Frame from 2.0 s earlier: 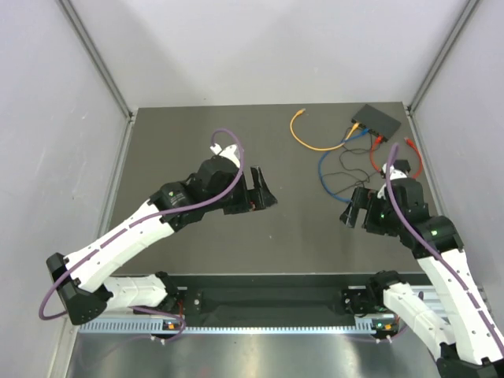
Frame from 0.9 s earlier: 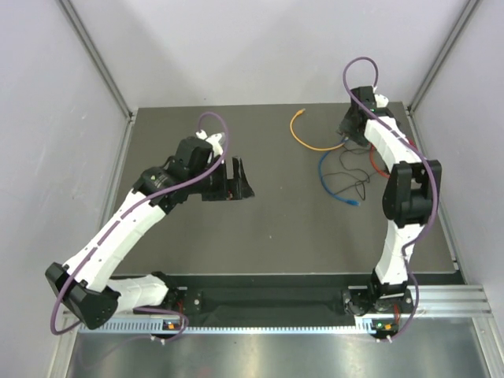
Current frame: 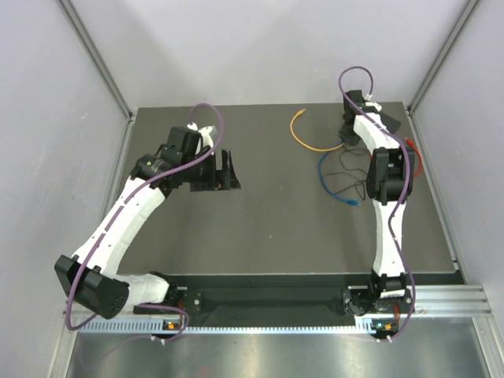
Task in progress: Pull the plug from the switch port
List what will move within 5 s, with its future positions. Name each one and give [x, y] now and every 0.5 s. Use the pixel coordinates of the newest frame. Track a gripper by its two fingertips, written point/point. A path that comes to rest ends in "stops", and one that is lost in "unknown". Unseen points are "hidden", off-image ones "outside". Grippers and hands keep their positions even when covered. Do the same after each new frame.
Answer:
black network switch: [376, 122] [364, 130] [330, 141] [298, 148] [298, 148] [298, 148] [298, 148] [298, 148] [298, 156] [298, 168] [298, 169]
yellow ethernet cable: [318, 147] [305, 156] [272, 169] [240, 187] [239, 187] [239, 187] [239, 187] [239, 187] [235, 185] stops
blue ethernet cable: [321, 169] [316, 176] [283, 188] [250, 204] [250, 204] [250, 204] [250, 204] [250, 204] [240, 203] [228, 206] [226, 207]
red ethernet cable: [396, 160] [384, 166] [350, 179] [320, 189] [320, 189] [320, 189] [320, 189] [320, 189] [312, 194] [300, 211] [298, 214]
black power adapter with cord: hidden hidden hidden [326, 181] [326, 181] [326, 181] [326, 181] [326, 181] [325, 182] [313, 201] [311, 205]
robot's left gripper: [216, 188]/[239, 186] [216, 192]/[239, 190] [216, 193]/[237, 190] [216, 193]/[237, 190] [222, 196]/[240, 192] [222, 202]/[240, 195] [222, 203]/[239, 195] [223, 207]/[240, 198] [224, 206]/[239, 197] [230, 199]/[246, 190] [253, 171]/[265, 166]
robot's right gripper: [347, 140]/[352, 144] [345, 144]/[345, 145] [297, 161]/[297, 161] [268, 151]/[280, 163] [295, 119]/[318, 124] [301, 133]/[317, 137] [302, 141]/[315, 145] [307, 140]/[321, 144] [311, 153]/[317, 156] [317, 172]/[326, 176] [302, 171]/[314, 174]

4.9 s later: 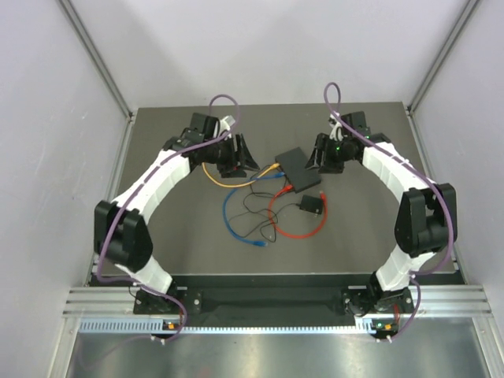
yellow ethernet cable: [234, 184] [234, 184] [234, 184] [234, 184] [234, 184] [231, 190] [229, 194] stops
blue ethernet cable: [226, 207] [226, 207] [226, 207] [226, 207] [226, 207] [225, 214] stops
robot's left gripper: [247, 175]/[259, 169] [268, 167]/[277, 163] [263, 156]/[271, 152] [215, 157]/[224, 151] [216, 160]/[224, 154] [217, 160]/[226, 154] [228, 157]/[237, 151] [267, 159]/[276, 156] [269, 168]/[275, 165] stops
robot's right gripper: [307, 168]/[318, 171] [298, 175]/[309, 178] [294, 170]/[303, 172] [257, 184]/[268, 181] [256, 198]/[264, 195] [265, 214]/[266, 214] [267, 205]/[275, 203] [289, 163]/[296, 164] [291, 170]/[294, 171] [291, 174]/[295, 175] [292, 179]/[301, 181]

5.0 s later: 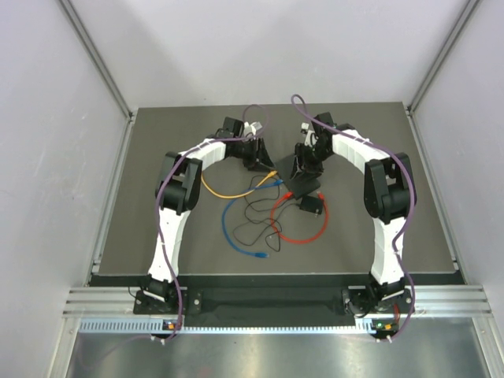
robot's right gripper: [292, 179]/[301, 181] [292, 179]/[301, 181] [292, 179]/[301, 181] [292, 180]/[300, 181] [288, 180]/[310, 176] [288, 181]/[311, 173] [288, 181]/[310, 174] stops

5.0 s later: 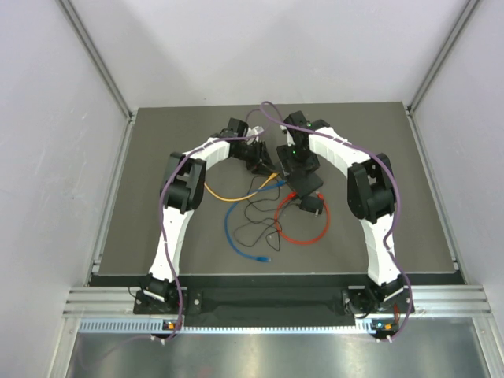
yellow ethernet cable: [231, 197] [231, 197] [233, 197] [234, 198] [234, 203] stops
blue ethernet cable: [228, 219] [228, 219] [230, 219] [232, 220] [234, 224] [237, 227] stops
red ethernet cable: [302, 220] [302, 220] [304, 220] [307, 220] [310, 220] [313, 220] [314, 220] [314, 220] [314, 220] [314, 220] [316, 216]
robot's left gripper: [274, 175]/[278, 172] [275, 174]/[277, 173] [278, 174]/[280, 173] [279, 175]/[280, 174] [276, 177]/[278, 176] [276, 178]/[278, 178] [267, 182]/[277, 179] [274, 178]/[279, 178] [288, 186]/[291, 186] [283, 185]/[286, 185] [279, 174]/[282, 174]
robot's right gripper: [288, 179]/[306, 175] [288, 179]/[305, 175] [292, 179]/[307, 175] [293, 179]/[307, 176] [293, 177]/[307, 176] [294, 174]/[308, 173] [308, 186]/[325, 187] [307, 187]/[316, 188] [302, 181]/[309, 184] [317, 187]/[328, 191] [311, 180]/[321, 185]

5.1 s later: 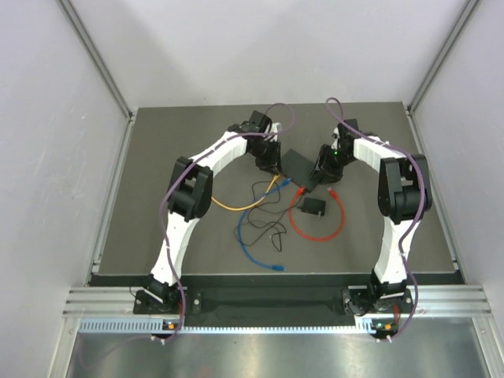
blue ethernet cable: [241, 226] [248, 220] [248, 220] [248, 220] [248, 220] [248, 220] [247, 220] [244, 222] [245, 223] [254, 225] [255, 225]
red ethernet cable: [317, 215] [323, 204] [323, 204] [323, 204] [323, 204] [323, 204] [321, 205] [317, 207] [318, 207] [324, 203] [324, 202]
robot's left gripper: [278, 174]/[282, 174] [280, 169]/[284, 168] [285, 170]/[292, 170] [307, 168]/[314, 168] [307, 172]/[314, 171] [307, 172]/[313, 171] [308, 173]/[313, 172] [309, 174]/[314, 172] [309, 174]/[315, 172] [294, 184]/[301, 182] [301, 180]/[307, 174]
robot's right gripper: [312, 177]/[321, 182] [317, 162]/[326, 168] [316, 179]/[323, 185] [311, 183]/[316, 187] [308, 184]/[311, 188] [306, 185]/[308, 187] [307, 187]/[307, 187] [303, 190]/[303, 190] [303, 190]/[304, 190] [309, 185]/[309, 185] [309, 185]/[309, 185]

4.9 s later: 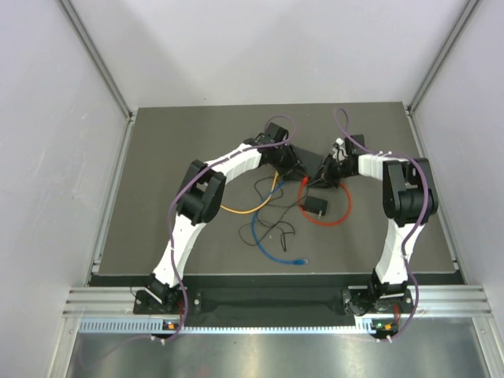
yellow ethernet cable: [239, 209] [240, 209] [241, 204] [243, 192] stops
blue ethernet cable: [255, 225] [255, 225] [254, 220] [250, 211] stops
robot's left gripper: [301, 179]/[308, 173] [301, 176]/[306, 168] [303, 176]/[307, 168] [305, 176]/[308, 168] [304, 176]/[308, 168] [293, 172]/[300, 164] [302, 172]/[309, 163] [303, 173]/[310, 164] [299, 171]/[307, 163] [274, 159]/[281, 155] [279, 156]/[286, 152]
robot's right gripper: [309, 185]/[309, 185] [310, 186]/[310, 186] [308, 186]/[308, 186] [302, 192]/[302, 192] [301, 194]/[301, 194] [314, 186]/[318, 189] [313, 178]/[316, 183] [315, 170]/[320, 178] [319, 171]/[327, 179] [311, 177]/[318, 184] [311, 169]/[318, 175]

